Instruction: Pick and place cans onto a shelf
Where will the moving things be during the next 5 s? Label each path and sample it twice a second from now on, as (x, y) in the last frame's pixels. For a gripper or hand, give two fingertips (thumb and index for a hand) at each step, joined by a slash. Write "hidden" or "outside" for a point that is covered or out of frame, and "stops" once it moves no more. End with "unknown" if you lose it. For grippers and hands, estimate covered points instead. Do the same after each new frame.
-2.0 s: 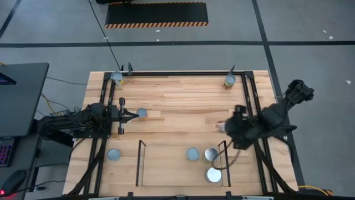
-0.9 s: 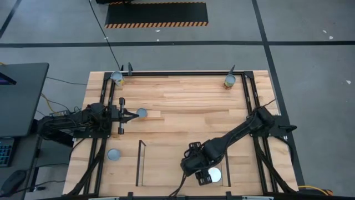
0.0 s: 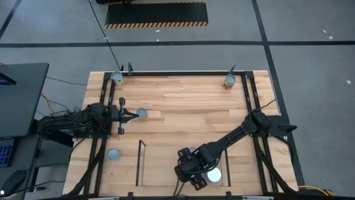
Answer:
robot's right gripper: (190, 180)/(184, 169) (198, 181)/(192, 169) (199, 181)/(192, 170) (201, 180)/(194, 167) (198, 181)/(191, 169) (196, 182)/(189, 170) (204, 181)/(197, 167) (217, 175)/(216, 173) (213, 175)/(213, 175) (213, 174)/(213, 173) (211, 177)/(211, 177)

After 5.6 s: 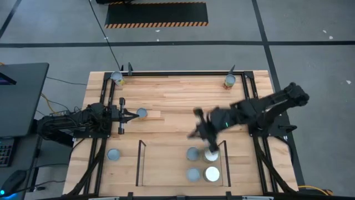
can with green and orange label: (229, 82) hidden (229, 82) (229, 82) (229, 82) (229, 82) (229, 82) (229, 82) (228, 81) (224, 80) (204, 83)
robot's right gripper: (188, 139)/(188, 139) (190, 91)/(190, 90) (211, 82)/(215, 77) (222, 79)/(233, 75) (223, 76)/(234, 76) (225, 77)/(236, 76) (227, 78)/(238, 78) (227, 76)/(238, 78) (225, 77)/(236, 79) (224, 76)/(233, 76) (200, 78)/(209, 73)

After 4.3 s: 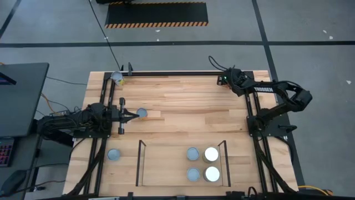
can with green and orange label: (227, 81) (215, 80) (189, 91) (169, 118) (165, 133) (161, 148) (159, 160) (165, 159) (170, 158) (173, 156) (175, 154)
robot's right gripper: (226, 78)/(235, 79) (211, 74)/(220, 71) (184, 94)/(191, 85) (164, 127)/(167, 115) (158, 157)/(157, 143) (161, 176)/(157, 163) (160, 166)/(157, 153) (167, 166)/(165, 154) (173, 163)/(171, 151) (175, 165)/(174, 151) (176, 163)/(174, 150)

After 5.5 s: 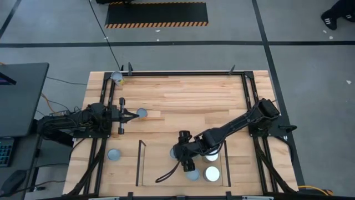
robot's left gripper: (139, 116)/(139, 116) (139, 116)/(139, 116) (139, 116)/(139, 116) (139, 116)/(139, 116) (139, 116)/(139, 116) (136, 109)/(135, 110) (126, 75)/(127, 75) (118, 68)/(120, 68) (114, 68)/(124, 68) (111, 71)/(121, 71) (113, 74)/(122, 75)
robot's right gripper: (178, 160)/(177, 147) (177, 159)/(176, 146) (177, 159)/(176, 145) (177, 159)/(176, 143) (179, 142)/(176, 127) (184, 121)/(184, 105) (191, 116)/(191, 101) (196, 114)/(197, 99) (197, 121)/(196, 106) (198, 123)/(197, 109) (200, 125)/(199, 112)

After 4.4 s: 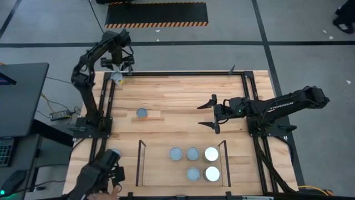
can with yellow and white label: (118, 78) (118, 78) (119, 78) (122, 78) (122, 77) (121, 78) (115, 76) hidden (171, 110) (170, 118) (171, 119)
human hand: (118, 187)/(100, 191) (122, 188)/(104, 191) (127, 191)/(110, 192) (128, 193)/(112, 194) outside outside outside outside outside outside outside
robot's left gripper: (112, 71)/(122, 70) (111, 73)/(121, 74) (118, 76)/(128, 78) (122, 76)/(132, 79) (123, 75)/(132, 77) (126, 76)/(127, 76) (121, 74)/(121, 74) (168, 89)/(168, 90) (169, 110)/(169, 110) (169, 117)/(169, 119) (166, 113)/(167, 124)
robot's right gripper: (198, 123)/(197, 109) (200, 125)/(199, 111) (200, 125)/(199, 112) (200, 125)/(199, 112) (201, 126)/(200, 112) (202, 126)/(201, 113) (202, 124)/(202, 111) (206, 117)/(207, 103) stops

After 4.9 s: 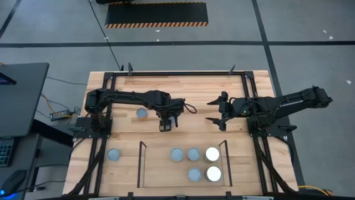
can with yellow and white label: (171, 119) (171, 119) (172, 119) (172, 131) (173, 146) (173, 161) hidden hidden hidden hidden hidden
robot's left gripper: (167, 113)/(167, 122) (162, 114)/(164, 126) (167, 113)/(169, 124) (175, 113)/(177, 123) (177, 116)/(177, 126) (178, 151)/(174, 164) (179, 167)/(177, 181) (179, 171)/(177, 183) (179, 164)/(178, 176) (179, 169)/(177, 182) (182, 167)/(180, 182)
robot's right gripper: (205, 118)/(207, 104) (206, 119)/(207, 106) (206, 119)/(207, 105) (206, 118)/(207, 105) (205, 115)/(207, 102) (204, 112)/(207, 99) (205, 134)/(205, 119) (212, 153)/(210, 136) (210, 169)/(207, 152) stops

